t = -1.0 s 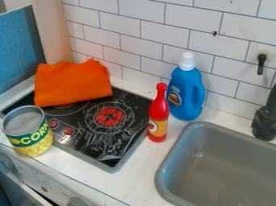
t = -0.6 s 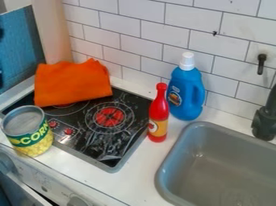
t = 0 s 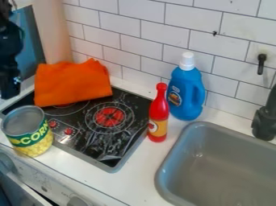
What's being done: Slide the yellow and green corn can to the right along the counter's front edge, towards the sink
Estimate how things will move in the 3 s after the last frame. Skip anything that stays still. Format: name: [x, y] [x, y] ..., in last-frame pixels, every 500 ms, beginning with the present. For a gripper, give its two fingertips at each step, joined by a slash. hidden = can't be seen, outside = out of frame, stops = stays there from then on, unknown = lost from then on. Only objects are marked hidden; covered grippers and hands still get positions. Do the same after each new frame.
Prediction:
yellow and green corn can: [28, 131] [28, 132] [28, 133] [44, 140] [88, 160] [108, 168] [107, 169]
black robot gripper: [6, 98]/[0, 92] [7, 106]/[0, 99] [9, 114]/[0, 107] [20, 132]/[5, 124] [54, 161]/[36, 151] [69, 173]/[50, 162] [65, 169]/[47, 159]

